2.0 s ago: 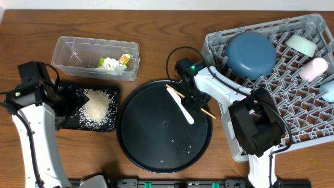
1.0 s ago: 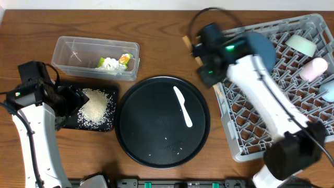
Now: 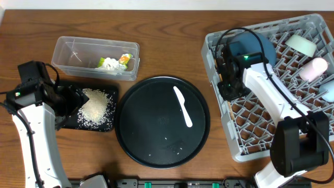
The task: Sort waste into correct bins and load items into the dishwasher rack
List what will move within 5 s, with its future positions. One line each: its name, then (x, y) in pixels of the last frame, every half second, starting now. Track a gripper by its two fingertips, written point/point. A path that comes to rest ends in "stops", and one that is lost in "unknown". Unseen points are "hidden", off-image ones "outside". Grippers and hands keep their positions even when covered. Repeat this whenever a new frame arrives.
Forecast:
robot's right gripper: (226, 97)/(232, 95) (218, 80)/(226, 78) (186, 109)/(196, 105) (183, 119)/(194, 114) (185, 122)/(196, 118) (184, 121)/(194, 118) (182, 119)/(189, 117) (183, 119)/(188, 118) (184, 119)/(187, 118) stops

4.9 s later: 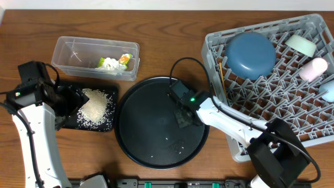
robot's right gripper: (185, 120)/(187, 119) (195, 114)/(197, 113) (223, 94)/(223, 94) (205, 100)/(210, 99) (183, 107)/(190, 107) (155, 100)/(177, 103) (172, 102)/(190, 114) (169, 89)/(189, 102) (168, 92)/(189, 104) (168, 97)/(187, 109) (174, 101)/(185, 108)

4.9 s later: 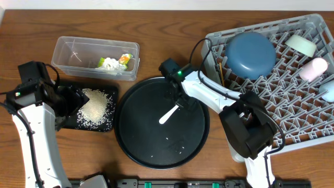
white plastic knife: (176, 108) (176, 110) (176, 111) (176, 111) (180, 111) (196, 105) (219, 98) (238, 95) (234, 102) (233, 106) (232, 106)
robot's right gripper: (172, 100)/(187, 109) (176, 102)/(183, 106) (178, 103)/(181, 105) (178, 103)/(181, 104) (178, 103)/(181, 104) (183, 100)/(187, 100) (220, 83)/(224, 83) (232, 84)/(237, 83) (227, 88)/(234, 87) (228, 99)/(234, 98) (225, 106)/(226, 106)

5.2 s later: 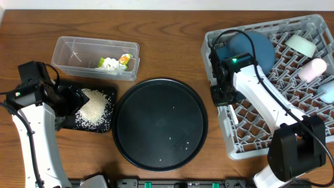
white plastic knife: (231, 105) (225, 101) stops
robot's left gripper: (69, 116)/(88, 98) (69, 116)/(88, 98) (77, 112)/(100, 95) (106, 115)/(132, 111) (100, 114)/(128, 110) (84, 122)/(115, 119) stops
robot's right gripper: (222, 103)/(222, 103) (214, 98)/(216, 98) (222, 81)/(239, 84) (245, 80)/(271, 88) (247, 97)/(274, 105) (256, 117)/(285, 124) (255, 121)/(285, 129) (257, 117)/(289, 120) (254, 108)/(287, 107) (246, 102)/(278, 99) (234, 110)/(263, 104)

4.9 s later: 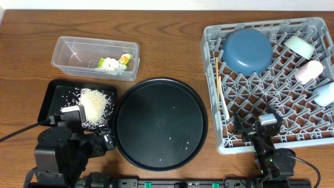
robot's left gripper: (84, 123)/(115, 120) (84, 123)/(115, 120) (84, 123)/(115, 120) (84, 123)/(115, 120) (82, 126)/(114, 122) (79, 125)/(110, 121) (87, 110)/(114, 108) stops

